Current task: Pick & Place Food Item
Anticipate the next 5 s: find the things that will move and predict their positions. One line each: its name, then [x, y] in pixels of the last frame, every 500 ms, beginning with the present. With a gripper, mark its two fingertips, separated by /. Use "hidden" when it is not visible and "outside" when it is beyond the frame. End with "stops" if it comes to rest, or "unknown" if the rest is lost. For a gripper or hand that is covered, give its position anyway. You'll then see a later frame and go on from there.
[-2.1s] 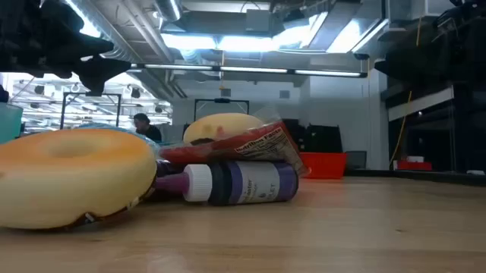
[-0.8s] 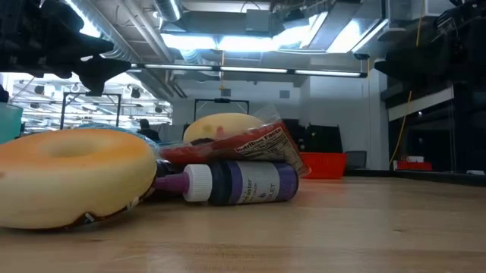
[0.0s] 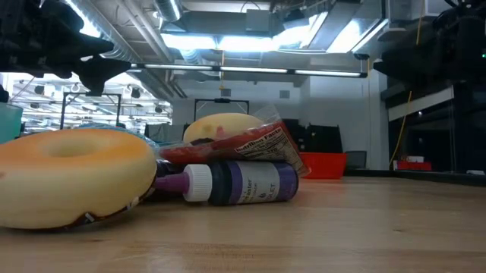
robot's left gripper: [130, 66]/[114, 49] [132, 66]/[120, 50] [135, 72]/[129, 55] [135, 64]/[127, 45] [135, 64]/[126, 44] [152, 98]/[147, 90] [181, 84]/[180, 83] [173, 66]/[175, 61] [158, 75]/[160, 69] [160, 78]/[162, 72] [160, 78]/[162, 72]
robot's right gripper: [385, 51]/[377, 62] [379, 49]/[378, 62] [382, 37]/[378, 55] [384, 32]/[379, 48] [389, 14]/[378, 36] [351, 35]/[349, 51] [317, 39]/[312, 57] [255, 62]/[244, 75] [271, 59]/[249, 83] [248, 95]/[226, 117] [248, 110]/[226, 131]

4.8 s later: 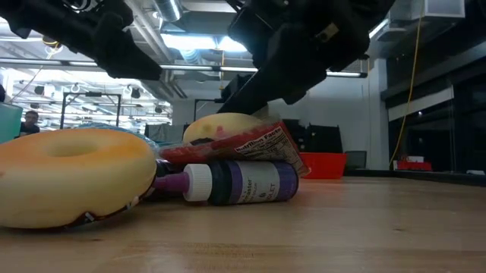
pink-iced toy donut: [225, 133] [227, 134] [222, 132] [205, 87] [243, 64] [295, 83] [304, 122] [309, 146] hidden hidden hidden
robot's left gripper: [160, 78]/[162, 72] [160, 78]/[162, 72] [161, 77]/[163, 71] [165, 66]/[167, 59] stops
robot's right gripper: [241, 101]/[218, 122] [248, 117]/[228, 136] [237, 130]/[236, 131] [179, 56]/[179, 56] [237, 33]/[237, 34] [308, 89]/[309, 89] [302, 121]/[303, 121] [305, 143]/[306, 143] [309, 154]/[309, 154] [302, 151]/[311, 154] [279, 121]/[289, 127]

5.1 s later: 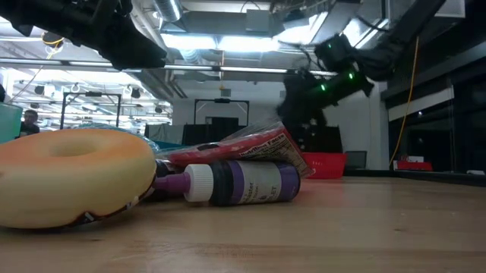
chocolate-iced toy donut: [68, 178] [68, 178] [68, 178] [68, 178] [69, 179] [78, 167] [112, 97] [147, 27] [202, 62] [256, 98] [311, 133]
violet food coloring bottle: [233, 183] [233, 183] [233, 183] [233, 183] [234, 183] [238, 184] [247, 187] [257, 191] stops
robot's left gripper: [165, 64]/[167, 56] [163, 81]/[162, 71] [161, 101]/[164, 99] [169, 81]/[172, 77] [168, 83]/[169, 80] [167, 86]/[168, 83] [167, 86]/[168, 83] [167, 85]/[168, 82] [169, 82]/[170, 78] stops
robot's right gripper: [267, 109]/[275, 116] [230, 75]/[233, 86] [227, 60]/[230, 79] [144, 106]/[162, 123] [106, 76]/[136, 113] [110, 165]/[143, 183] [112, 146]/[115, 149] [181, 27]/[182, 28] [287, 68]/[287, 68] [289, 104]/[289, 104] [322, 128]/[322, 128]

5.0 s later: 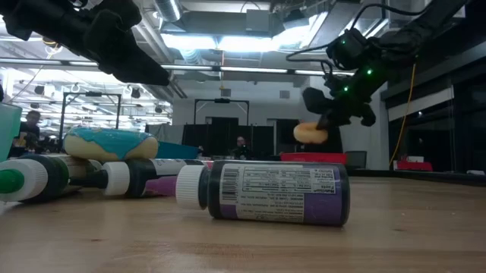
chocolate-iced toy donut: [311, 133] [312, 143] [306, 147] [300, 150] [294, 154] [292, 153] stops
red plastic basket: [314, 165] [314, 165] [310, 165] [307, 164] [304, 164] [301, 164] stops
robot's left gripper: [169, 83]/[169, 77] [169, 83]/[169, 77] [170, 82]/[169, 76] [170, 82]/[169, 76] [170, 82]/[168, 76] [170, 82]/[168, 76] [169, 82]/[169, 76] [170, 85]/[169, 79] [138, 94]/[129, 82] [114, 93]/[105, 82] [107, 90]/[98, 79]
robot's right gripper: [322, 128]/[322, 128] [323, 139]/[323, 139] [311, 140]/[311, 140] [311, 146]/[312, 146] [308, 160]/[308, 160] [297, 151]/[308, 156] [289, 115]/[301, 123] [260, 53]/[268, 71] [200, 67]/[214, 87] [146, 108]/[168, 126] [149, 111]/[171, 129]

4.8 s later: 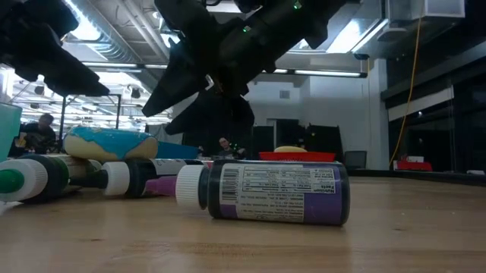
blue-iced toy donut: [110, 144] [99, 146] [99, 147] [100, 148] [104, 150] [114, 132] [203, 94] [262, 86] [273, 112] [283, 127] [287, 136]
black food coloring bottle: [144, 177] [132, 178] [132, 178] [134, 178] [141, 179] stops
robot's right gripper: [149, 111]/[170, 129] [135, 129]/[158, 147] [120, 96]/[143, 116] [121, 126]/[145, 143] [125, 148]/[144, 159] [132, 121]/[134, 123] [204, 61]/[205, 61] [279, 85]/[280, 85] [279, 107]/[279, 107] [292, 129]/[293, 129] [292, 136]/[293, 136]

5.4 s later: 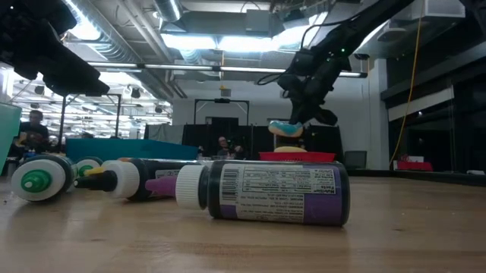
blue-iced toy donut: [286, 129] [287, 135] [289, 142] stops
robot's left gripper: [108, 89]/[100, 77] [108, 89]/[100, 77] [108, 89]/[99, 77] [108, 89]/[99, 77] [115, 74]/[105, 65] [134, 12]/outside [129, 67]/[119, 54] [129, 89]/[120, 79] [128, 95]/[120, 85] stops
robot's right gripper: [292, 126]/[292, 126] [300, 140]/[300, 140] [292, 135]/[299, 140] [291, 135]/[303, 143] [280, 98]/[290, 105] [236, 28]/[242, 42] [273, 71]/[282, 89] [319, 157]/[330, 174] [312, 160]/[326, 179] [294, 171]/[308, 190] [296, 178]/[297, 179]

